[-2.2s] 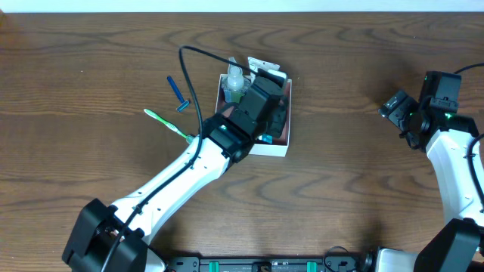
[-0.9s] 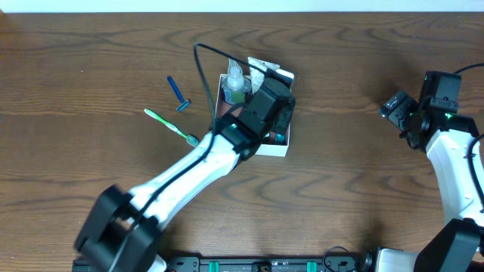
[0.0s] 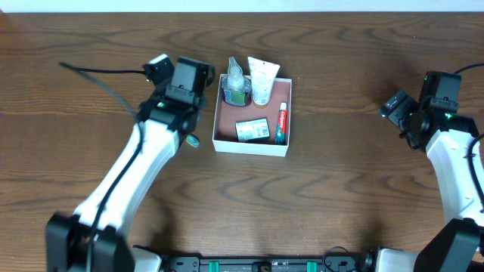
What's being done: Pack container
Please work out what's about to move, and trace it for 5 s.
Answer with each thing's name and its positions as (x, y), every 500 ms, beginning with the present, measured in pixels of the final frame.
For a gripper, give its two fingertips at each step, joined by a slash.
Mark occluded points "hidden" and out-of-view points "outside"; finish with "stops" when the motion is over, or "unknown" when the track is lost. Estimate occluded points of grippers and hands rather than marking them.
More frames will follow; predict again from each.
green toothbrush: (172, 127) (172, 127) (172, 127) (172, 127) (173, 128) (173, 128) (173, 126) (194, 113) (244, 104) (274, 108) (278, 109)
robot's left gripper: (169, 98)/(185, 89) (162, 118)/(175, 107) (167, 128)/(179, 117) (167, 132)/(180, 121) (167, 132)/(179, 122) (172, 125)/(174, 124) (171, 130)/(172, 130) (187, 103)/(188, 103) (249, 98)/(251, 98) (274, 106)/(276, 107) (273, 106)/(274, 107)

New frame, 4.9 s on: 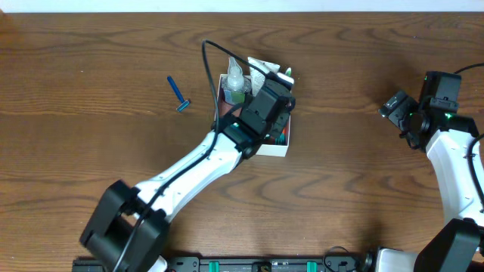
green toothbrush: (278, 106) (275, 119) stops
robot's left gripper: (274, 103)/(275, 104) (267, 103)/(281, 110) (261, 92)/(278, 100) (183, 79)/(203, 79) (170, 78)/(188, 73) (174, 85)/(191, 79) (176, 102)/(191, 96) (172, 105)/(188, 99) (172, 105)/(183, 101) (171, 102)/(182, 98) (163, 90)/(175, 86)

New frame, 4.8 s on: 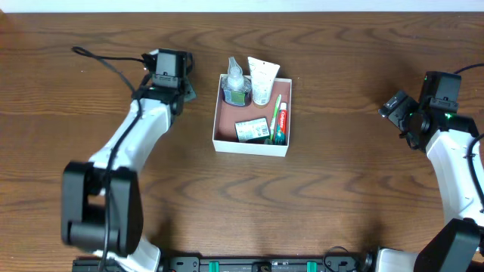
blue razor: hidden hidden hidden (247, 108) hidden hidden hidden (231, 135) stops
robot's left gripper: (165, 88)/(176, 83) (172, 101)/(185, 97) (208, 123)/(222, 122) (232, 118)/(245, 122) (228, 115)/(250, 122) (218, 109)/(251, 119) (196, 104)/(240, 115) (130, 136)/(181, 137) (67, 167)/(116, 148) (93, 141)/(135, 130) (96, 147)/(137, 139)

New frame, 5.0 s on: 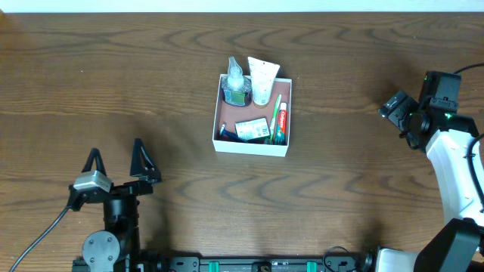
robot's left gripper: (96, 147)/(137, 139) (118, 153)/(155, 145) (123, 157)/(158, 149) stops
robot's right gripper: (390, 107)/(418, 133) (390, 107)/(418, 133) (391, 107)/(418, 133) (390, 107)/(418, 133) (391, 106)/(419, 132) (377, 87)/(413, 108) (377, 120)/(409, 135) (374, 140)/(413, 144) (360, 148)/(399, 152) (356, 152)/(398, 151) (355, 152)/(398, 150)

